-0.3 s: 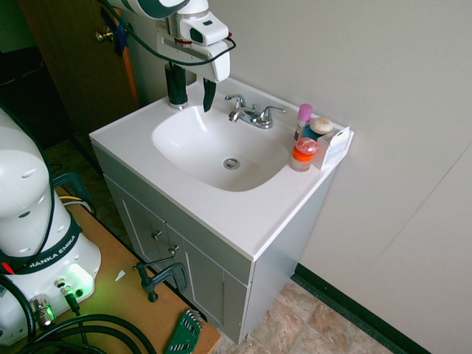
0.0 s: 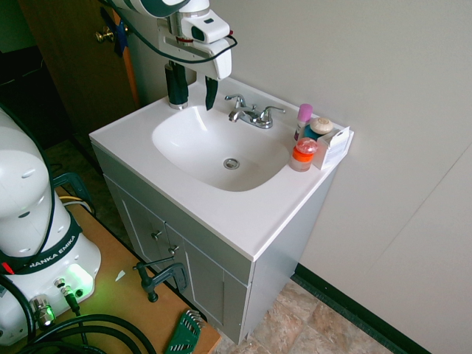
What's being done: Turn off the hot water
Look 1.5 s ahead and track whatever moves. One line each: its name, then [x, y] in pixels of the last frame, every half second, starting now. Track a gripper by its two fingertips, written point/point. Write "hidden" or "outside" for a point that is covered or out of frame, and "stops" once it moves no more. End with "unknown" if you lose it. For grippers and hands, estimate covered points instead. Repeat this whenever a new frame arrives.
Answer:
gripper: [209, 108]/[188, 96] [244, 109]/[224, 103] [253, 103]/[234, 101] [249, 95]/[232, 92]

